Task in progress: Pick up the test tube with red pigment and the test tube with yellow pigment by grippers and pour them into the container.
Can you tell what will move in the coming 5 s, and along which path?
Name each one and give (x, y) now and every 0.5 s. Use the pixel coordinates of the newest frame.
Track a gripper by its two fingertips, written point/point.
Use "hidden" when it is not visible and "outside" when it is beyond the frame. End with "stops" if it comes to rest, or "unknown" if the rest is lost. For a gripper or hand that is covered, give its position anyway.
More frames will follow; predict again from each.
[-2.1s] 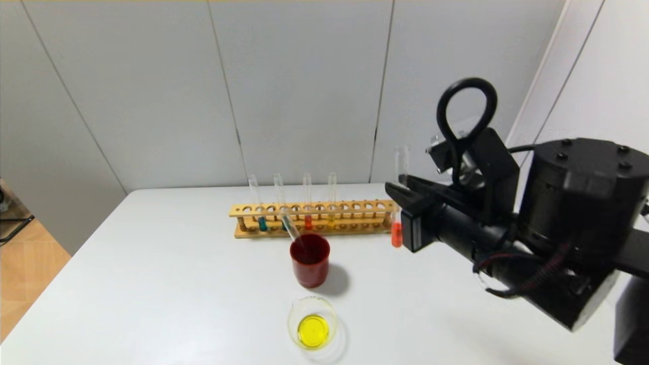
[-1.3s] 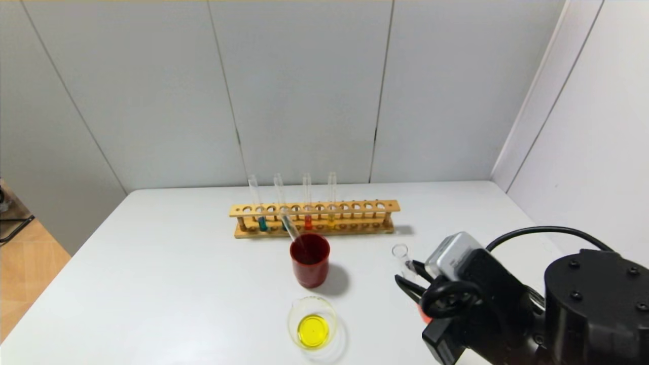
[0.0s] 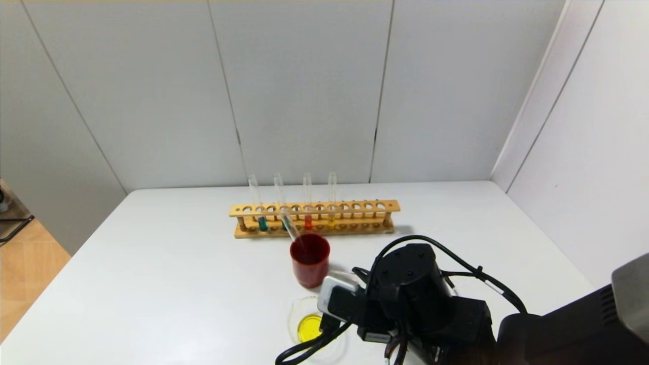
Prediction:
test tube with red pigment: (373, 283) (368, 279) (364, 276) (360, 275) (357, 275) (355, 273) (354, 271) (355, 268) (353, 267) (351, 265) (342, 260)
robot's right gripper: (354, 279)/(357, 270) (345, 279)/(346, 270) (348, 281)/(347, 272) (344, 284)/(342, 276) (344, 285)/(341, 278) (346, 288)/(342, 281) (343, 282)/(339, 275) (343, 279)/(339, 272) (342, 279)/(338, 273) (340, 277)/(336, 271) (332, 272)/(329, 265)

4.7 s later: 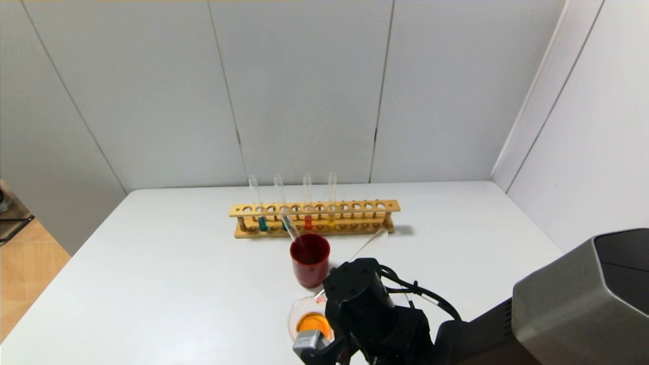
test tube with red pigment: (351, 265) (336, 258) (314, 249) hidden (310, 236) hidden hidden hidden hidden hidden hidden
robot's right gripper: (340, 277)/(335, 271) (319, 264)/(317, 257) (293, 249)/(298, 241) (301, 224)/(310, 219) (311, 217)/(321, 213) (304, 196)/(313, 193) (307, 211)/(314, 208) (306, 223)/(313, 221) (299, 233)/(310, 228) (281, 239)/(319, 221) (288, 211)/(339, 193)

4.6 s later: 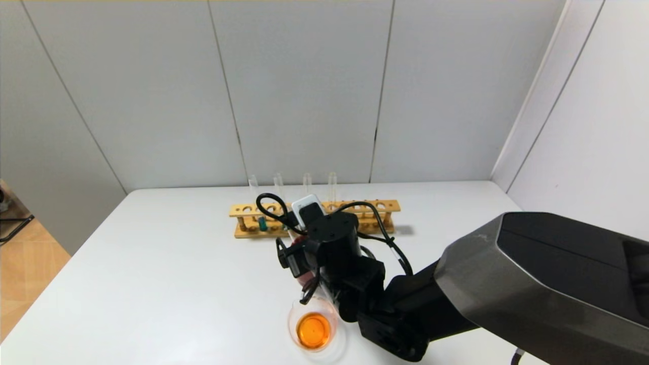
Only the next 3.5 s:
robot's right gripper: (280, 237)/(322, 218) (296, 206)/(349, 188) (362, 180)/(421, 168) (540, 103)/(626, 102) outside outside outside outside

